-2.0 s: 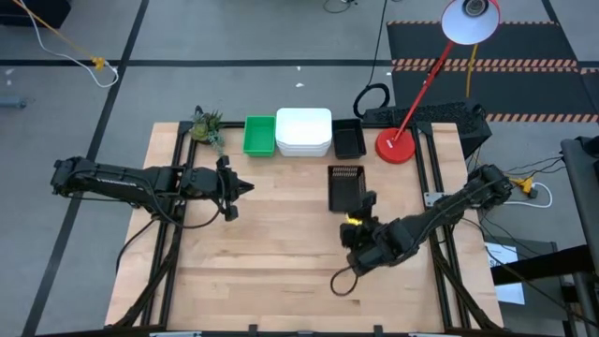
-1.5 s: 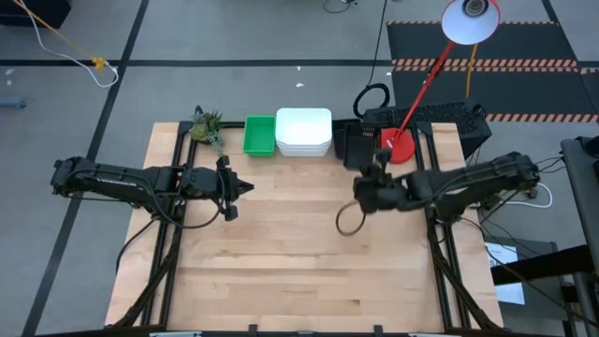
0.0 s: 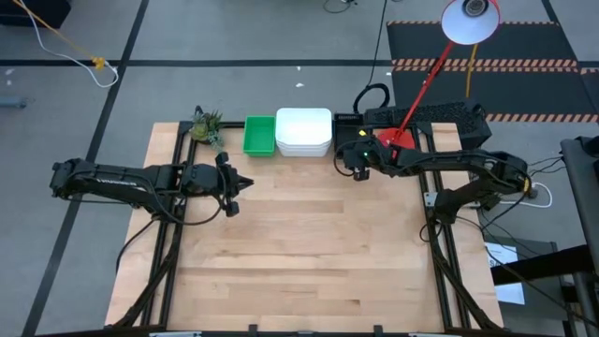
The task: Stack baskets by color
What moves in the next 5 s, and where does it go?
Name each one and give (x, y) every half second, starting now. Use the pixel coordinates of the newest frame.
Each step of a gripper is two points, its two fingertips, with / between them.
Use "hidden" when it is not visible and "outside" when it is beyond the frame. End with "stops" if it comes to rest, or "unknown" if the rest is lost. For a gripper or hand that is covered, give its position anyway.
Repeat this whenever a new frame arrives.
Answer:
robot's left gripper: (254, 181)/(254, 183) (254, 181)/(254, 183) (254, 181)/(255, 182) (255, 180)/(255, 182) (256, 185)/(256, 187) (255, 188)/(255, 190) (251, 188)/(251, 189) (250, 189)/(250, 191) (251, 190)/(251, 192) (246, 191)/(247, 192) (238, 197)/(238, 197)
robot's right gripper: (348, 145)/(348, 145) (347, 147)/(347, 146) (349, 150)/(350, 144) (339, 167)/(341, 159) (352, 197)/(352, 196) (363, 207)/(363, 207) (367, 210)/(367, 210) (369, 209)/(369, 209) (378, 202)/(378, 202) stops

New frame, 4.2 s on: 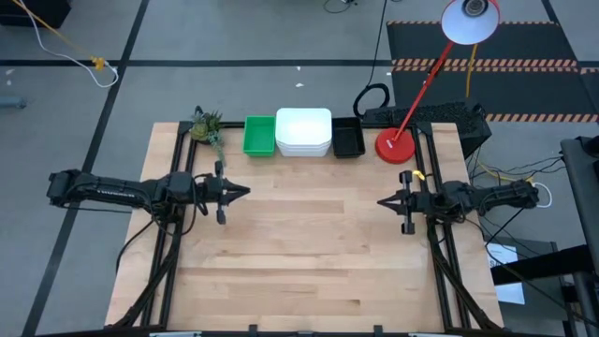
robot's left gripper: (251, 190)/(251, 192) (242, 193)/(242, 193) (238, 201)/(238, 201) (235, 206)/(235, 207) stops

